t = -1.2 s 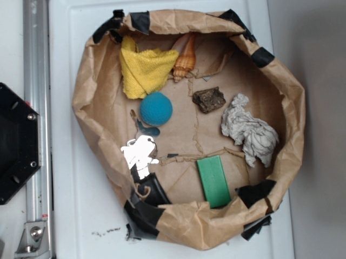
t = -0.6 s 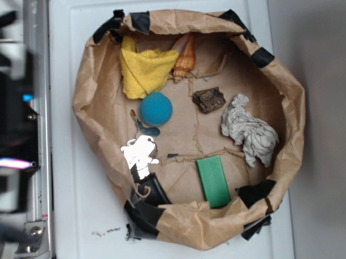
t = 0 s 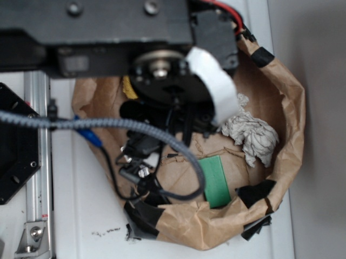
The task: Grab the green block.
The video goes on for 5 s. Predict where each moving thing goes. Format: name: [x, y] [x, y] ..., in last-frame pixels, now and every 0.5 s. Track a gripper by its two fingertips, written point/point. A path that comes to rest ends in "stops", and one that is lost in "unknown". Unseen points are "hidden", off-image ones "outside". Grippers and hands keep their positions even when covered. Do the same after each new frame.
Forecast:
green block: [214, 182] [214, 182] [214, 182] [214, 182] [214, 182] [214, 183] [214, 183] [214, 183] [214, 183] [216, 185] [221, 146]
crumpled white paper: [250, 131] [250, 131] [250, 131] [250, 134] [250, 138] [251, 139] [254, 143] [252, 142] [253, 141] [255, 142] [255, 136]
black robot gripper: [135, 114]/[208, 123] [153, 108]/[222, 118] [178, 121]/[241, 131] [190, 145]/[248, 150] [187, 158]/[242, 158] [183, 168]/[235, 171] [192, 173]/[243, 174] [193, 175]/[244, 175] [195, 180]/[240, 173] [202, 185]/[231, 178] [209, 147]/[233, 140]

